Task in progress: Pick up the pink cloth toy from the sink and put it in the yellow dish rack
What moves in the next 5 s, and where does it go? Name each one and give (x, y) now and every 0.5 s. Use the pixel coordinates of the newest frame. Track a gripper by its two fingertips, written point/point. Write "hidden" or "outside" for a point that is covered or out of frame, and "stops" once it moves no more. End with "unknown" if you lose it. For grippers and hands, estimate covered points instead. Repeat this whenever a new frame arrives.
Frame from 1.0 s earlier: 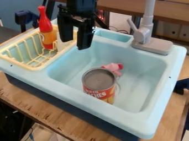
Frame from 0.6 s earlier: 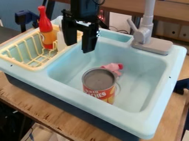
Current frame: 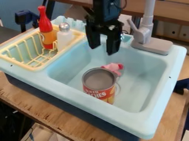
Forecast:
pink cloth toy: (112, 70) (112, 70) (112, 71) (112, 69) (105, 54) (80, 45) (45, 36) (32, 35) (34, 42) (36, 49) (38, 52)
black robot gripper: (95, 47)/(112, 54) (100, 59)/(117, 66) (105, 68)/(118, 73) (106, 66)/(114, 69) (99, 50)/(107, 53) (76, 38)/(83, 42) (41, 31)/(49, 34) (27, 31)/(34, 33) (29, 37)/(36, 40) (30, 43)/(37, 46) (35, 45)/(44, 49)

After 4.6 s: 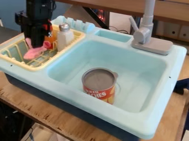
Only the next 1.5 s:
pink cloth toy: (36, 50) (38, 53) (40, 55) (43, 58)
black robot gripper: (30, 44)/(37, 47) (36, 46)/(46, 50) (42, 47)/(54, 52) (48, 48)/(62, 54)

